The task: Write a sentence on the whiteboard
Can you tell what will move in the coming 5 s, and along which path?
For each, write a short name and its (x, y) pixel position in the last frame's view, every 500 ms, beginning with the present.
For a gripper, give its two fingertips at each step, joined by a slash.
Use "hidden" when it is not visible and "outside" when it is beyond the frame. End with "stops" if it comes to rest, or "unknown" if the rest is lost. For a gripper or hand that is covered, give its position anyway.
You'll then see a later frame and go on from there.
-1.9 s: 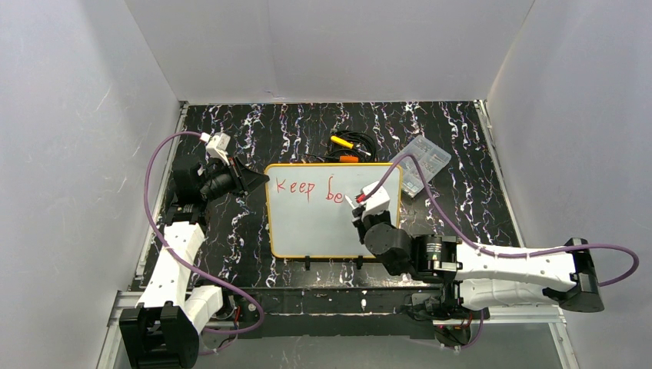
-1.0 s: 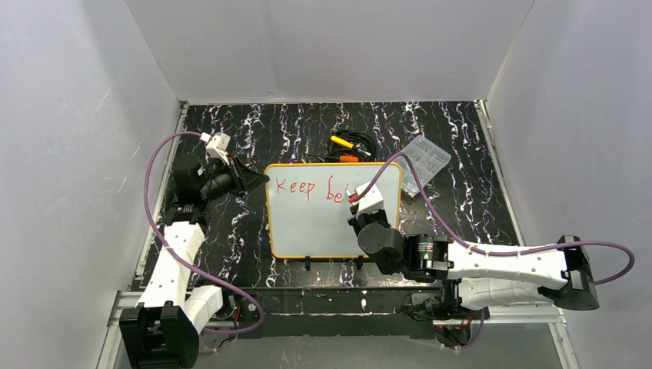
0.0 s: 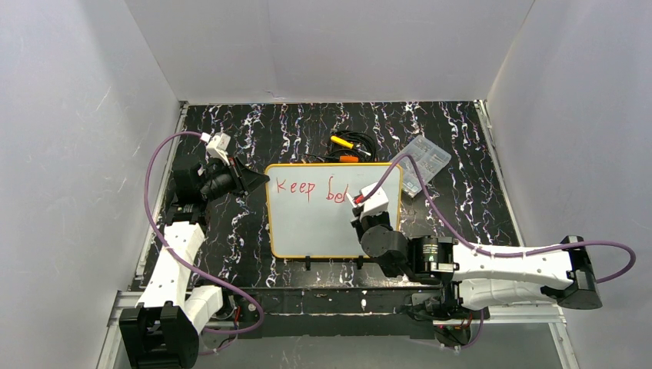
white marker pen: (356, 208) (356, 207) (360, 214) (360, 211) (360, 209) (363, 207) (363, 208) (363, 209) (363, 209) (365, 206) (371, 201)
robot's right gripper: (356, 208)/(357, 207) (357, 208)/(359, 208) (361, 215)/(363, 214) (363, 212)/(365, 211) (363, 209)/(364, 208) (365, 207)/(367, 207) (366, 208)/(367, 207) (365, 209)/(367, 209) (365, 209)/(367, 209) (365, 206)/(367, 205) (373, 200)/(374, 199)

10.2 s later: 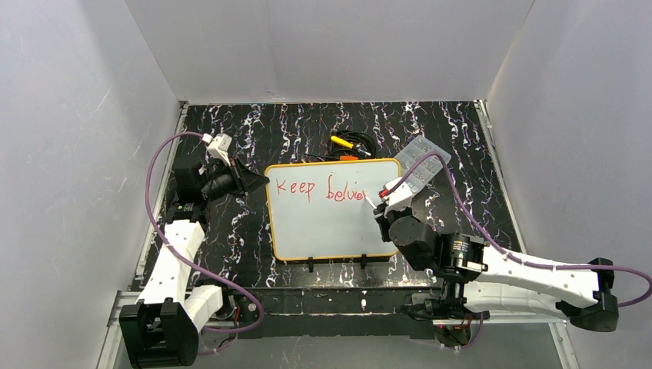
white marker pen: (375, 208) (376, 207) (380, 202) (384, 203) (381, 206) (382, 208) (383, 200) (387, 202) (387, 206) stops
robot's right gripper: (377, 209)/(379, 208) (378, 207)/(379, 207) (381, 203)/(383, 202) (385, 203)/(387, 202) (383, 206)/(384, 205) (384, 208)/(385, 208) (384, 200)/(386, 200) (390, 201)/(392, 201) (387, 206)/(388, 205) stops

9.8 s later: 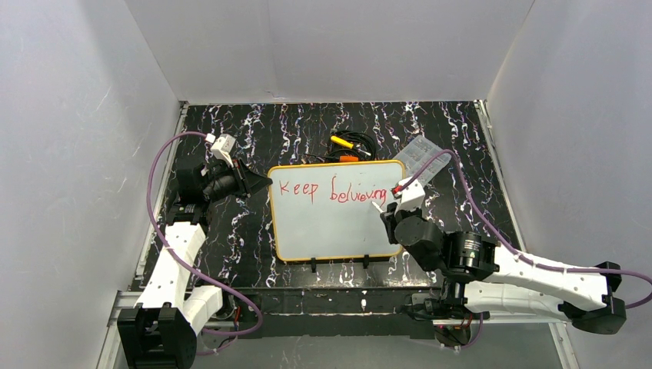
white marker pen: (383, 213) (378, 209) (338, 227) (314, 235) (307, 233) (302, 231) (300, 231) (299, 233) (297, 235) (301, 231) (302, 232)
robot's right gripper: (384, 213)/(385, 213) (378, 209)/(379, 208) (336, 227)/(337, 226) (315, 235)/(316, 234) (303, 230)/(304, 230) (301, 228)/(303, 227) (300, 230)/(301, 229) (302, 233)/(304, 232) (297, 236)/(299, 235) (302, 232)/(303, 232) (303, 232)/(304, 231)

